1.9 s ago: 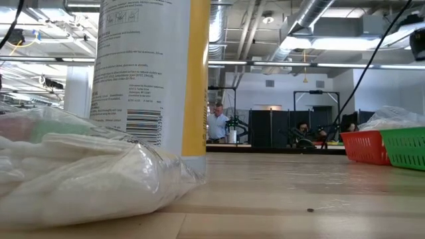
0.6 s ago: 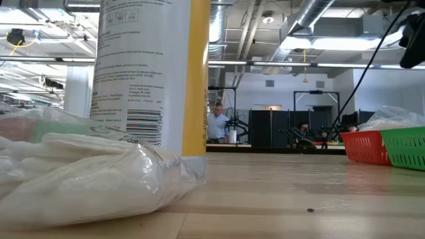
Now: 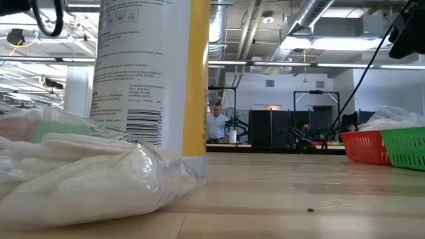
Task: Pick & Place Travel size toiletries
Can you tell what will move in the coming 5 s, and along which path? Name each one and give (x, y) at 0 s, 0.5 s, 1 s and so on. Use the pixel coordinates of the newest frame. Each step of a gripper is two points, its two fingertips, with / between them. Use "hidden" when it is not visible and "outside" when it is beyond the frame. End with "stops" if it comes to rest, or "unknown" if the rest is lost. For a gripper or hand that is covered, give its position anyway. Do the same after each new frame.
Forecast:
clear plastic Vanity Pack bag: (85, 170) (85, 170) (85, 170) (85, 170) (85, 170) (85, 170) (89, 169) (92, 181) (141, 81) hidden hidden
robot's left gripper: outside (20, 52)/outside (50, 86)/(49, 27) (49, 141)/(55, 102) (74, 164)/(87, 135) (83, 163)/(94, 142) (92, 184)/(93, 182) (87, 133)/(87, 133) outside outside outside
robot's right gripper: (405, 42)/(395, 57) (408, 27)/(395, 45) (408, 26)/(395, 43) (408, 26)/(395, 43) (408, 25)/(395, 43) (407, 24)/(393, 42) (408, 24)/(394, 42) (407, 24)/(394, 42) (407, 24)/(393, 42) (407, 23)/(393, 41) outside/(359, 1)

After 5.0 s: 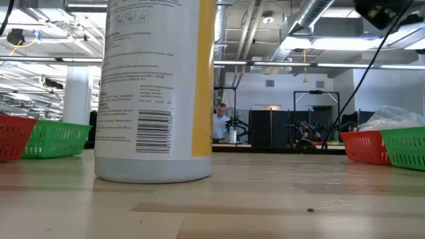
clear plastic Vanity Pack bag: hidden hidden hidden hidden hidden hidden (316, 43) (372, 84) (386, 94) (386, 101) (386, 114)
robot's right gripper: outside/(359, 1) outside outside outside outside outside (316, 18)/(316, 18) (367, 66)/(367, 66) (381, 79)/(381, 79) (375, 82)/(375, 82) (378, 100)/(378, 100)

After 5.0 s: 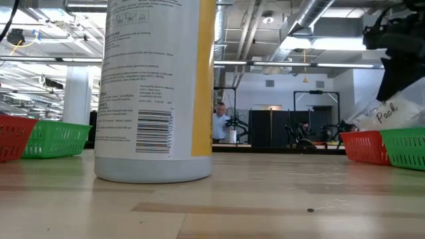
robot's left gripper: outside outside outside outside outside outside (184, 2)/outside (165, 16)/outside (165, 18)/(165, 0) (166, 14)/outside (166, 13)/outside
robot's right gripper: (378, 100)/(378, 100) (377, 106)/(377, 106) (376, 106)/(376, 106) (379, 107)/(381, 108) (376, 101)/(379, 102) (370, 82)/(373, 86) (364, 42)/(359, 54) outside/(361, 6) outside/(376, 1) outside outside/(322, 13)

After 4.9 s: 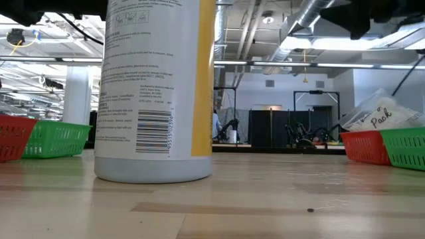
robot's left gripper: (166, 13)/outside (162, 37)/(162, 23) (136, 47)/(133, 32) (135, 56)/(133, 45) (138, 60)/(133, 46) (137, 62)/(132, 48) (137, 58)/(132, 44) (136, 59)/(129, 44) (129, 59)/(124, 46) (130, 63)/(127, 49) (129, 61)/(125, 46)
robot's right gripper: outside/(319, 12) (339, 6)/(330, 23) (346, 20)/(337, 34) (345, 37)/(338, 48) (341, 53)/(336, 62) (345, 40)/(334, 51) (330, 52)/(324, 63) (329, 59)/(323, 69) (332, 64)/(326, 74) stops

